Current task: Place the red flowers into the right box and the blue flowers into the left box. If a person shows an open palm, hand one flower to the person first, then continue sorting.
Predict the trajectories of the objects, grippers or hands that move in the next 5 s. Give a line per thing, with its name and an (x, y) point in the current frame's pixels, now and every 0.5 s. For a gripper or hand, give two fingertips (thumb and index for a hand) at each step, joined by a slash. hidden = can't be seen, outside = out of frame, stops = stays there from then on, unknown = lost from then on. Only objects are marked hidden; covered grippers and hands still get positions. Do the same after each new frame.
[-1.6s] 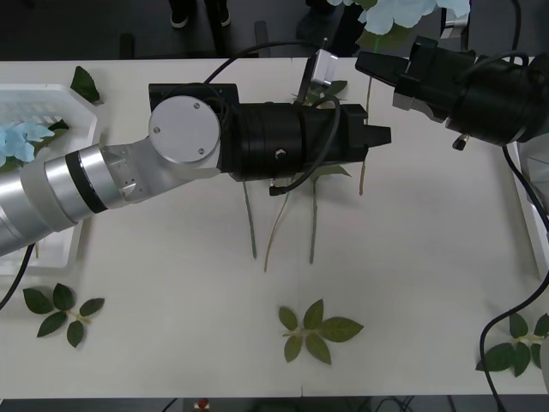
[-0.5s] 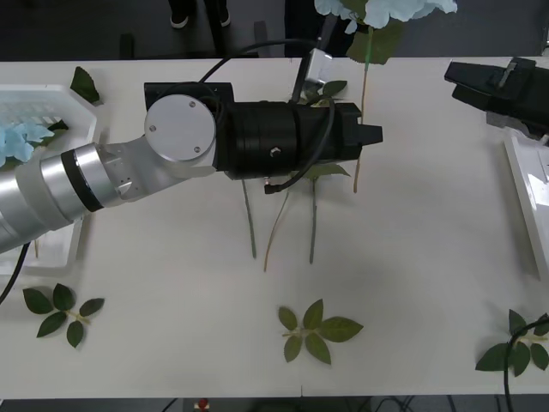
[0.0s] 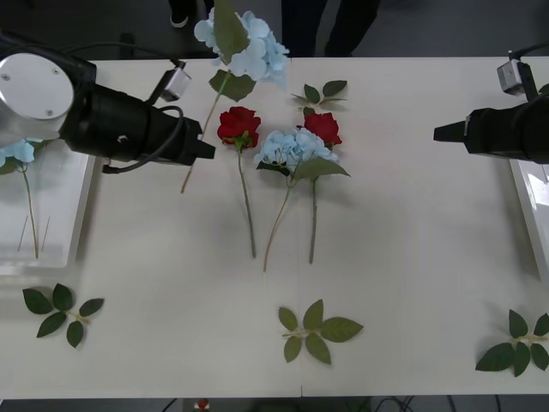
blue hydrangea flower: (225, 90) (123, 102) (20, 114) (2, 142) (5, 154) stops
blue hydrangea with two leaves: (293, 185) (293, 185) (293, 185) (293, 185) (291, 184) (288, 182) (293, 182) (306, 180) (323, 179) (353, 178) (351, 182)
red rose with leaves: (317, 179) (317, 179) (317, 179) (317, 179) (317, 179) (317, 179) (325, 177) (344, 173) (368, 170) (399, 175) (391, 185)
robot's left gripper: (210, 152)/(210, 152) (52, 146)/(51, 146) outside outside outside (22, 197)/outside (139, 158)/(115, 167) (199, 154)/(160, 163) (215, 162)/(168, 172) (250, 176)/(205, 185) (264, 185)/(221, 193)
robot's right gripper: (437, 134)/(472, 140) (381, 159)/(423, 163) (330, 184)/(377, 184) (322, 195)/(365, 193) (305, 178)/(345, 176) (308, 178)/(347, 176) (321, 174)/(347, 171) (340, 169)/(341, 169) (368, 160)/(369, 160) (398, 166)/(399, 166) (387, 166)/(406, 169)

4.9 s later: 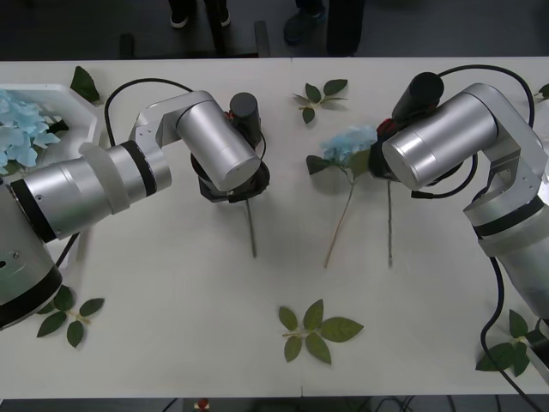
blue hydrangea with two leaves: (351, 181) (352, 184) (352, 187) (350, 185) (345, 181) (341, 177) stops
red rose: (243, 174) (243, 174) (243, 174) (250, 160) (261, 136) (272, 112) (282, 99) (292, 89) (300, 82) stops
red rose with leaves: (391, 185) (391, 187) (390, 190) (386, 189) (380, 186) (373, 183) (377, 183) (384, 184) (390, 185) stops
robot's left gripper: (262, 185)/(219, 194) (266, 189)/(224, 194) (258, 190)/(229, 192) (246, 190)/(245, 190) (244, 173)/(244, 174) (278, 141)/(277, 141) (286, 91)/(286, 91) (293, 96)/(293, 96) (308, 104)/(308, 104) stops
robot's right gripper: (390, 167)/(401, 169) (411, 173)/(440, 174) (414, 188)/(441, 187) (394, 193)/(419, 194) (372, 169)/(396, 170) (358, 156)/(393, 157) (374, 174)/(401, 175) (391, 177)/(391, 177) (381, 161)/(403, 163) (372, 158)/(401, 164) (387, 130)/(411, 142)

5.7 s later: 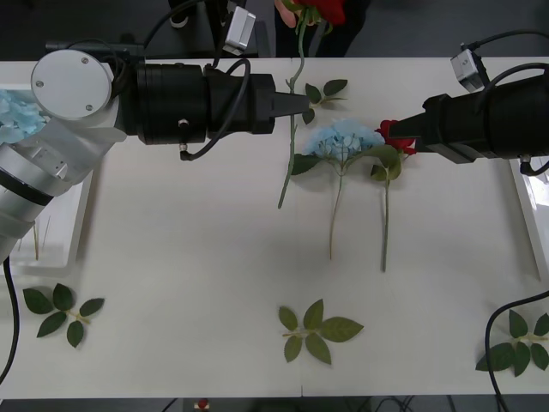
red rose: (300, 80) (297, 50) (293, 34) (290, 28) (294, 40) (299, 49) (301, 51) (314, 52) (383, 60) (385, 29) (373, 21)
person's hand: (271, 0)/(292, 26) (268, 0)/(287, 24) (265, 0)/(285, 25) (265, 0)/(285, 26) (265, 0)/(285, 28) (263, 0)/(283, 31) (263, 0)/(283, 33) (262, 0)/(281, 32) (257, 0)/(276, 28) outside outside
robot's left gripper: (306, 102)/(306, 102) (304, 79)/(304, 79) (302, 64)/(302, 64) (295, 62)/(295, 62) (296, 64)/(295, 64) (305, 80)/(305, 80) (304, 79)/(303, 79) (315, 83)/(293, 71) (317, 84)/(290, 69) (288, 92)/(263, 83) (210, 157)/(182, 155)
robot's right gripper: (392, 131)/(414, 143) (373, 105)/(383, 131) (332, 122)/(338, 141) (309, 111)/(310, 128) (276, 121)/(286, 133) (258, 111)/(266, 116) (258, 117)/(259, 117) (267, 109)/(268, 109) (341, 107)/(342, 108) (367, 54)/(369, 54) (336, 25)/(337, 26)

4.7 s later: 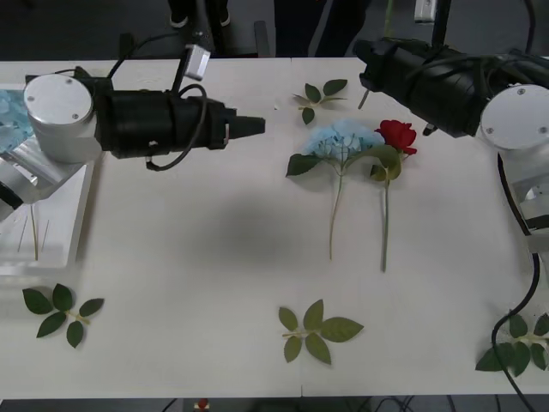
red rose: (386, 17) (364, 24) (347, 30) (347, 26) (347, 15) hidden hidden hidden hidden hidden hidden
red rose with leaves: (390, 186) (390, 186) (390, 186) (390, 186) (390, 186) (390, 186) (390, 186) (390, 186) (390, 186) (393, 188) (401, 192)
robot's left gripper: (265, 121)/(241, 112) (183, 157)/(147, 163) (164, 155)/(115, 161) (201, 165)/(150, 172) (260, 187)/(212, 190) (270, 193)/(222, 195) (265, 191)/(217, 193) stops
robot's right gripper: (358, 43)/(359, 43) (328, 14)/(329, 14) outside outside outside (388, 102)/(424, 102) (407, 199)/(446, 194) (382, 190)/(419, 187) (371, 175)/(407, 171) (383, 173)/(408, 171) (396, 174)/(396, 173)

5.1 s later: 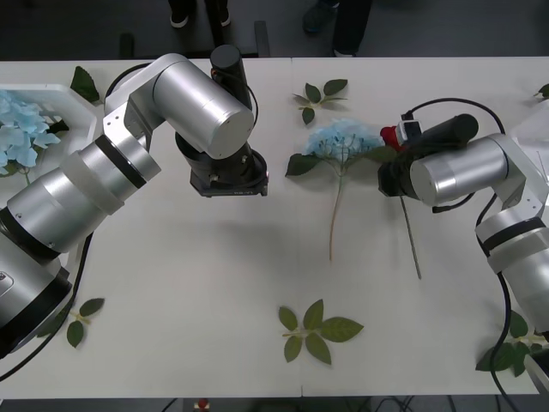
blue hydrangea with two leaves: (341, 176) (343, 177) (343, 177) (343, 177) (343, 177) (343, 177) (343, 177) (343, 177) (344, 176) (351, 172) (358, 167)
red rose with leaves: (402, 192) (439, 164) hidden hidden hidden hidden hidden hidden hidden hidden hidden
robot's right gripper: (396, 179)/(396, 179) (453, 144)/(453, 144) outside outside outside (506, 138)/(547, 151) (374, 160)/(414, 162) (320, 177)/(361, 175) (324, 175)/(364, 175) (337, 185)/(361, 182) (349, 183)/(350, 183)

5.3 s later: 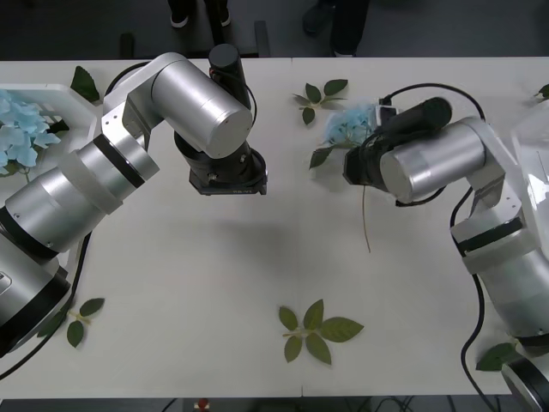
blue hydrangea with two leaves: (362, 165) (382, 90) (384, 45) (365, 29) (359, 32) (359, 31) (352, 34) (339, 39) (326, 44) stops
robot's left gripper: (262, 189)/(214, 190) (262, 189)/(214, 190) (262, 189)/(214, 190) (262, 189)/(214, 190) (227, 179)/(184, 172) (271, 88)/(260, 110) (303, 75)/(299, 103) (344, 86)/(333, 110) (354, 103)/(347, 115) (350, 109)/(350, 109) (349, 109)/(349, 109)
robot's right gripper: (361, 171)/(361, 171) (375, 100)/(375, 101) (376, 31)/(376, 31) (354, 12)/(354, 13) (352, 14)/(352, 14) (354, 10)/(354, 10) (342, 16)/(342, 16) (327, 23)/(327, 23) (317, 28)/(317, 29) (317, 27)/(318, 31) (369, 17)/(365, 37)

